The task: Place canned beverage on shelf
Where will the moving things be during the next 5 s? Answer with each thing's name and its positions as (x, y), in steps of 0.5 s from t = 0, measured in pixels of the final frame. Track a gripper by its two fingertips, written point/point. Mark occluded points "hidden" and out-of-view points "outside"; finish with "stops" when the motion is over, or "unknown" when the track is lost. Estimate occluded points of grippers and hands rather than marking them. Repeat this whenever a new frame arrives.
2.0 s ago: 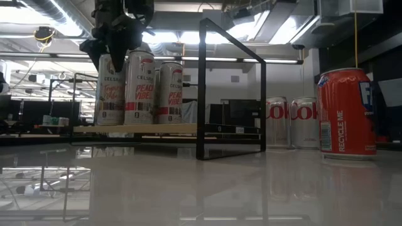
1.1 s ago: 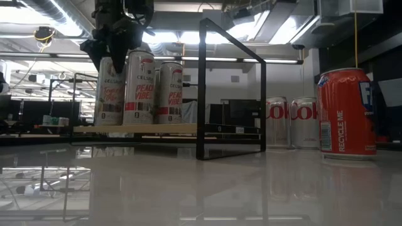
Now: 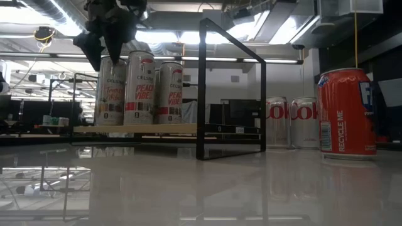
robot's left gripper: (99, 72)/(115, 64) (88, 48)/(107, 31) (47, 22)/outside outside outside outside outside outside outside outside outside

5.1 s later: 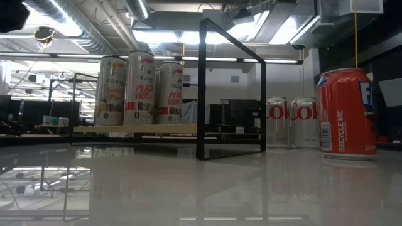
red Fanta can: hidden (48, 43) (133, 26) (177, 26) (191, 36) (185, 68) (185, 82) (185, 87) (185, 91) stops
robot's left gripper: outside (33, 41)/(62, 22) (126, 34)/(147, 6) (171, 25)/outside (180, 37)/(197, 19) (175, 67)/(192, 57) (176, 81)/(193, 74) (177, 88)/(193, 82) (177, 89)/(195, 82) (177, 88)/(196, 80) (177, 84)/(196, 75)

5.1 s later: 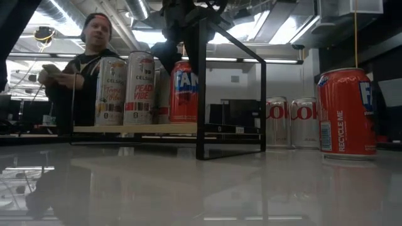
robot's left gripper: (177, 83)/(196, 74) (180, 61)/(198, 47) (190, 39)/(207, 16) (188, 44)/(204, 29) (190, 51)/(205, 40) (192, 65)/(204, 59) (193, 71)/(202, 67) (193, 70)/(203, 65) (178, 70)/(186, 68) (179, 74)/(188, 73) (179, 74)/(188, 74)

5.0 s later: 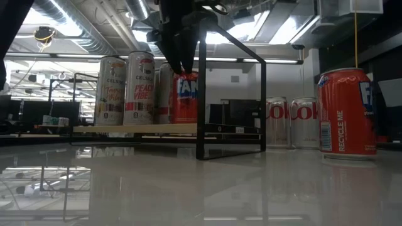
red Fanta can: (347, 114) (347, 114) (347, 114) (347, 114) (347, 114) (347, 114) (351, 114) (356, 89) (338, 53) (286, 0) (240, 16)
robot's left gripper: (179, 74)/(188, 74) (178, 59)/(186, 55) (158, 16)/(164, 2) outside outside outside outside outside outside outside (157, 6)/outside
robot's right gripper: outside outside outside (382, 27)/(321, 48) (388, 73)/(319, 76) (380, 100)/(316, 97) (381, 113)/(323, 109) (376, 111)/(324, 108) (374, 32)/(320, 43) outside (252, 17)/(236, 25)

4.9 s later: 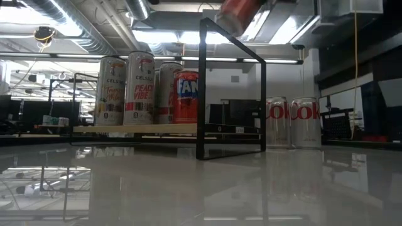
red Fanta can: (242, 6) (228, 55) (220, 75) (219, 82) (218, 88) (217, 91) (218, 93) stops
robot's left gripper: (157, 4)/outside (153, 4)/outside outside outside outside outside outside outside outside (199, 24)/(208, 13) (217, 37)/(225, 29)
robot's right gripper: (256, 6)/(239, 14) (243, 53)/(226, 60) (234, 72)/(218, 78) (230, 84)/(216, 88) (228, 89)/(214, 93) (228, 89)/(214, 93) (230, 88)/(212, 93) (231, 82)/(212, 88) (233, 40)/(215, 49) outside outside/(275, 1)

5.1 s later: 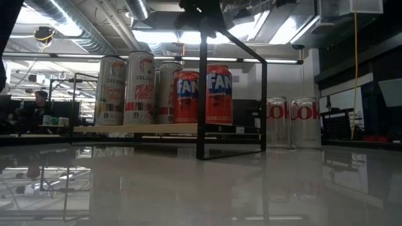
robot's left gripper: (216, 39)/(224, 32) (215, 44)/(223, 35) (219, 48)/(225, 31) (216, 66)/(216, 57) (214, 71)/(215, 61) (217, 82)/(218, 74) (216, 82)/(219, 75) (213, 83)/(216, 75) (212, 82)/(216, 76) (213, 82)/(216, 76) (213, 79)/(215, 71)
robot's right gripper: outside/(276, 8) (296, 27)/(276, 37) (285, 22)/(268, 31) stops

